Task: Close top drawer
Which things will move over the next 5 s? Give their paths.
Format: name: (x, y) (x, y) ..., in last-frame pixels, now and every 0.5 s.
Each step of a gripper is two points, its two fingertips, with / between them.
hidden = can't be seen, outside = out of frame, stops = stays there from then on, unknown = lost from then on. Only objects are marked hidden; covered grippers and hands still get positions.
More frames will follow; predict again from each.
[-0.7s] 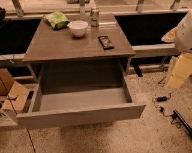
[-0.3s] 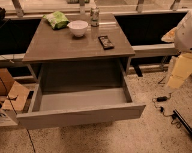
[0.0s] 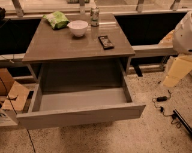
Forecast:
gray wooden drawer: (82, 93) (82, 93) (82, 93) (82, 93) (82, 93) (82, 93) (82, 91) (81, 88) (81, 84) (81, 83) (81, 81)
robot gripper with yellow fingers: (159, 45)/(164, 87) (140, 73)/(143, 91) (122, 98)/(124, 102) (117, 107)/(119, 110) (113, 112)/(115, 115) (111, 115)/(112, 118) (109, 115)/(110, 118) (107, 113)/(108, 116) (106, 111)/(107, 114) (105, 104)/(106, 107) (105, 102)/(106, 105)

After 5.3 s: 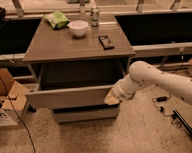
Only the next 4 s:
gray wooden drawer: (81, 80) (81, 78) (80, 76) (80, 75) (80, 74) (80, 72) (80, 69) stops
robot gripper with yellow fingers: (105, 100)/(106, 103) (104, 96)/(105, 99) (104, 92)/(105, 95) (103, 89)/(104, 91) (103, 87)/(104, 89) (102, 84)/(103, 86) (103, 82)/(104, 84) (103, 81)/(103, 87) (104, 76)/(104, 97)

